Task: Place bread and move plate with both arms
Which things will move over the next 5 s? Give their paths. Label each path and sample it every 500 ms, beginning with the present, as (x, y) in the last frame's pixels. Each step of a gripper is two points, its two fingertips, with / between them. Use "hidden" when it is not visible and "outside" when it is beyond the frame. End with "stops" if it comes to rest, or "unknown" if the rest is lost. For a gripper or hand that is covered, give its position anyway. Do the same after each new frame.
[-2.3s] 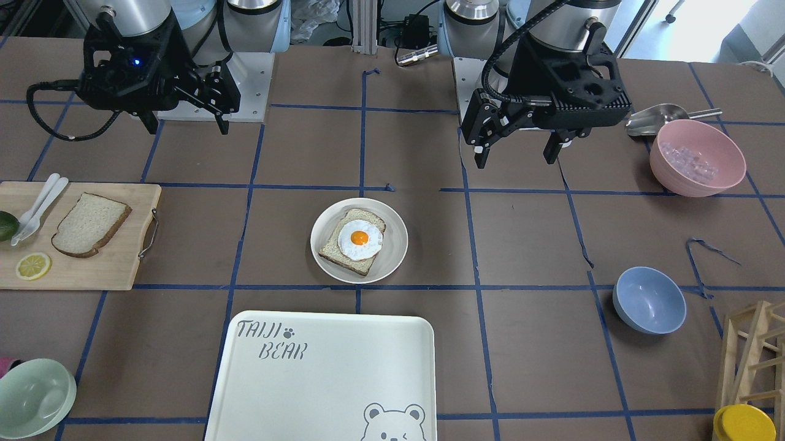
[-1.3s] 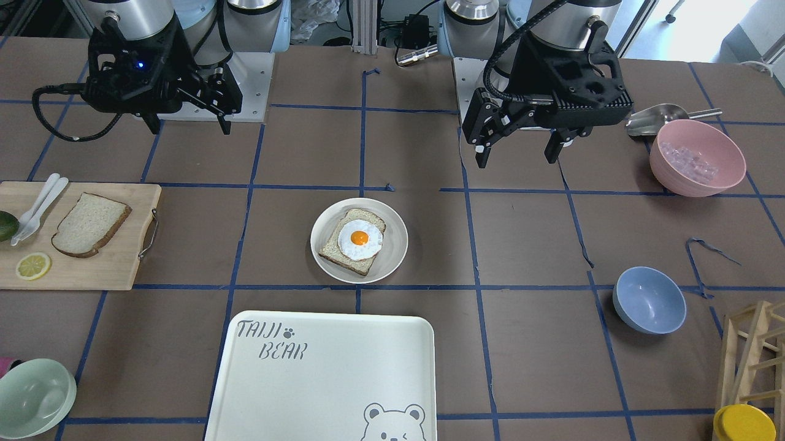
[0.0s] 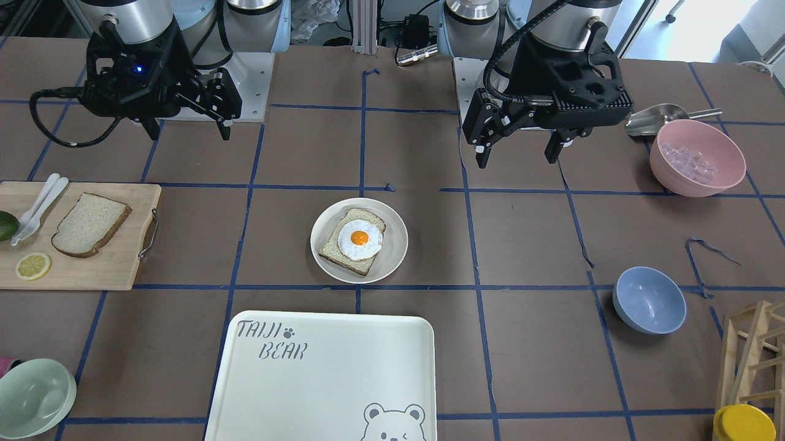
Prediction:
plain bread slice: (91, 224) (91, 224) (91, 224) (91, 224) (91, 224) (91, 224) (91, 224) (92, 225) (94, 226) (96, 227) (113, 226)
robot's right gripper: (225, 136)/(160, 135) (220, 143)/(154, 142) (173, 168)/(106, 157) (129, 204)/(74, 185) (123, 229)/(88, 215) (115, 239)/(90, 228) (109, 247)/(88, 237) (108, 248)/(91, 239) (103, 240)/(103, 240) (99, 233)/(98, 233) (104, 230)/(104, 230)

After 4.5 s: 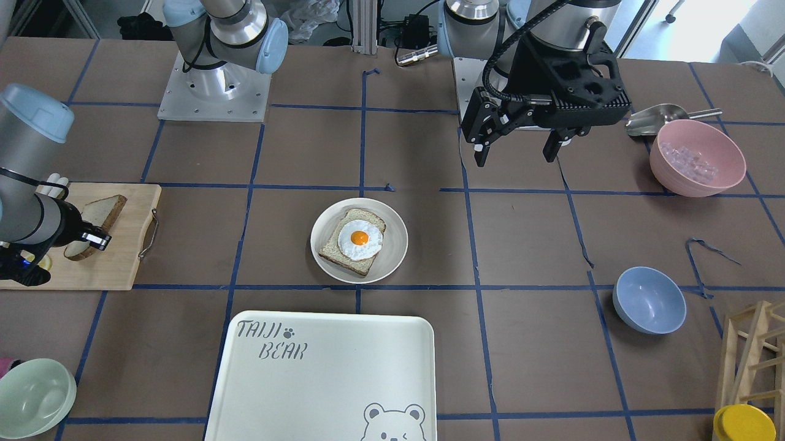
plain bread slice: (96, 227) (113, 226) (132, 225) (218, 212) (303, 199) (349, 202) (354, 221) (358, 237) (357, 241) stops
robot's right gripper: (99, 233)/(98, 233) (104, 230)/(104, 230) (132, 224)/(132, 224) (232, 211)/(232, 211) (329, 188)/(329, 188) (352, 197)/(352, 197) (356, 213)/(355, 212) (363, 242)/(362, 241) (372, 251)/(348, 234) (333, 238)/(284, 224) (286, 220)/(231, 215)

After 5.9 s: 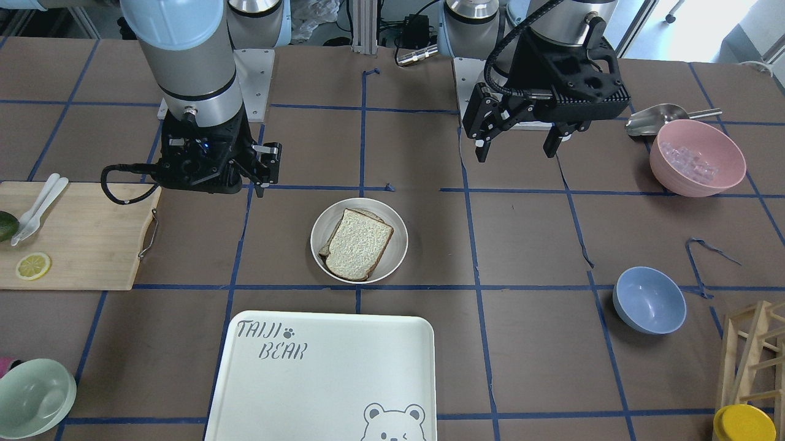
robot's left gripper: (544, 154)/(482, 159) (543, 154)/(481, 159) (543, 155)/(481, 159) (543, 155)/(481, 159) (540, 160)/(479, 164) (504, 202)/(452, 205) (463, 229)/(420, 231) (438, 227)/(398, 227) (434, 235)/(398, 235) (426, 238)/(403, 239) (414, 241)/(412, 241)
robot's right gripper: (259, 191)/(217, 188) (256, 160)/(192, 156) (244, 157)/(180, 158) (225, 163)/(159, 162) (234, 161)/(169, 161) (245, 159)/(180, 161) (260, 158)/(197, 162) (259, 163)/(197, 167) stops

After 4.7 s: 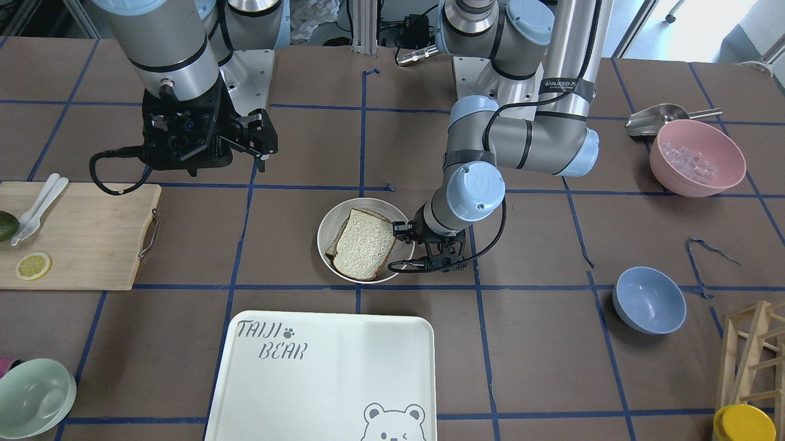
plain bread slice: (363, 245) (365, 249) (360, 278) (350, 322) (341, 366) (340, 380) (340, 394) (340, 401) stops
round white plate: (365, 240) (366, 244) (362, 271) (353, 315) (345, 357) (343, 370) (342, 382) stops
egg-topped bread slice: (359, 241) (360, 245) (356, 272) (347, 315) (339, 357) (338, 369) (337, 381) stops
robot's left gripper: (422, 240)/(406, 240) (414, 241)/(412, 241) (407, 245)/(405, 245) (402, 277)/(400, 277) (399, 339)/(397, 339) (395, 377)/(393, 377) (407, 373)/(386, 376) (433, 335)/(385, 339) (470, 238)/(417, 237) (493, 169)/(438, 166) (515, 151)/(457, 151)
robot's right gripper: (260, 167)/(199, 171) (261, 168)/(199, 172) (262, 170)/(201, 174) (263, 172)/(202, 176) (264, 173)/(203, 176) (260, 170)/(199, 174) (245, 173)/(182, 174) (245, 171)/(182, 172) (243, 172)/(179, 173) (239, 171)/(174, 172) (235, 167)/(170, 168)

